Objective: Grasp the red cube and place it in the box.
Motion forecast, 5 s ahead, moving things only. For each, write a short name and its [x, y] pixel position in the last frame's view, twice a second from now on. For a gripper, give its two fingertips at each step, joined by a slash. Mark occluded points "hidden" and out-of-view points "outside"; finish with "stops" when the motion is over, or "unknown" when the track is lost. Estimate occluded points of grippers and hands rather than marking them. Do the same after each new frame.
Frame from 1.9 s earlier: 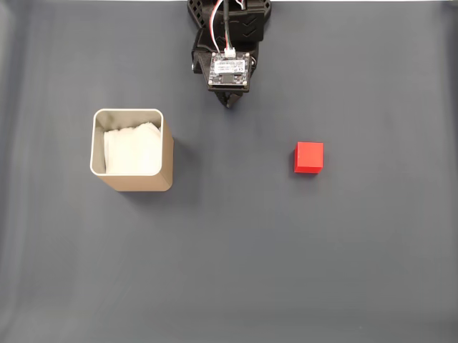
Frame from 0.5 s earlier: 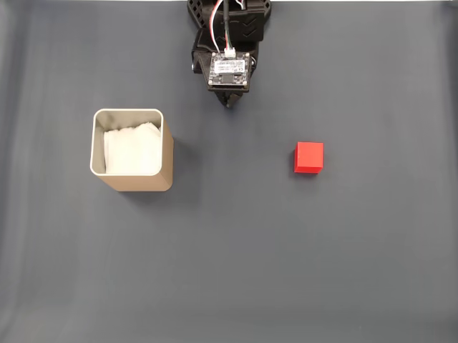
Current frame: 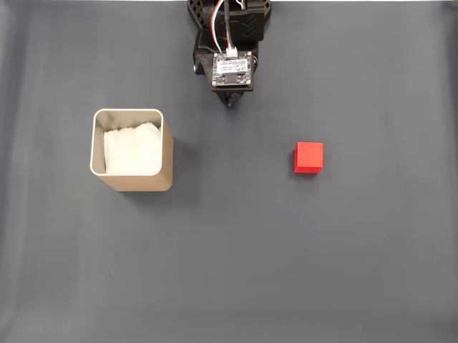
black robot gripper: [228, 106]/[230, 106] [229, 105]/[232, 105] [228, 114]/[232, 114] [231, 115]/[236, 115] [240, 111]/[246, 111] [260, 102]/[267, 102] [281, 100]/[293, 98] [291, 111]/[316, 102] [293, 120]/[336, 107] [287, 126]/[354, 117] [285, 138]/[356, 131]

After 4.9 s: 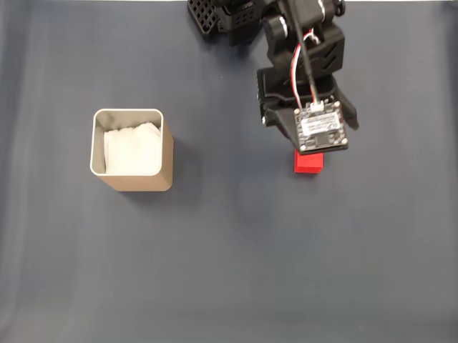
black robot gripper: [286, 136]/[356, 129] [284, 145]/[352, 139] [284, 151]/[348, 143] [285, 154]/[348, 145] [284, 157]/[346, 146] [282, 160]/[343, 148] [282, 161]/[336, 152] [282, 161]/[326, 157] [282, 162]/[328, 157] [283, 163]/[327, 158] [283, 164]/[318, 161]

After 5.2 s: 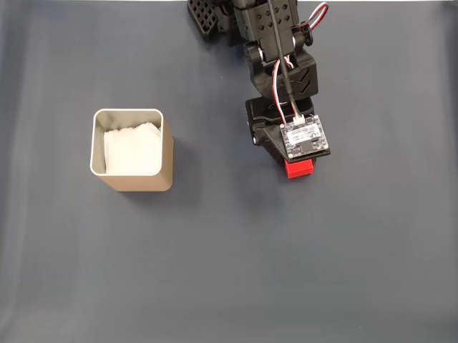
red cube: [298, 162] [298, 162] [291, 148] [274, 141] [237, 143] [186, 140] [150, 132] [135, 131] [125, 133] [124, 134] [122, 136]
black robot gripper: [283, 164]/[315, 162] [283, 164]/[314, 162] [275, 151]/[309, 148] [256, 145]/[293, 143] [219, 145]/[258, 150] [169, 137]/[208, 149] [134, 125]/[173, 144] [119, 123]/[158, 145] [111, 124]/[149, 148] [110, 125]/[147, 150] [108, 126]/[147, 152]

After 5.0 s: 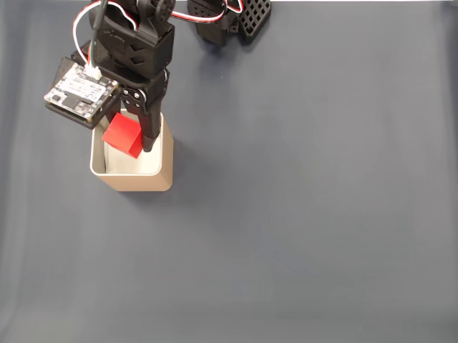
red cube: [122, 136] [122, 141] [136, 159] stops
black robot gripper: [108, 126]/[147, 152] [107, 124]/[142, 151] [106, 129]/[157, 163] [106, 129]/[161, 164] [101, 129]/[145, 161] [109, 135]/[127, 149] [158, 143]/[163, 146] [207, 140]/[212, 143] [219, 129]/[224, 131] [224, 124]/[229, 125] [228, 117]/[231, 118]

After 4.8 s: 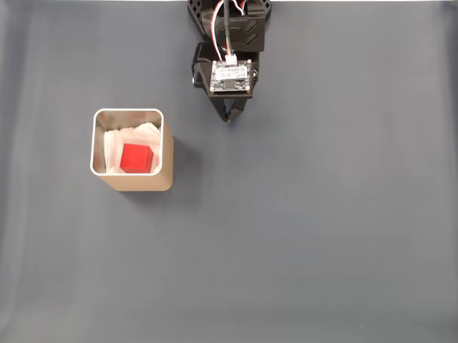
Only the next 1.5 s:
black robot gripper: [225, 121]/[229, 122] [231, 111]/[234, 112] [230, 105]/[233, 106] [229, 104]/[232, 105]

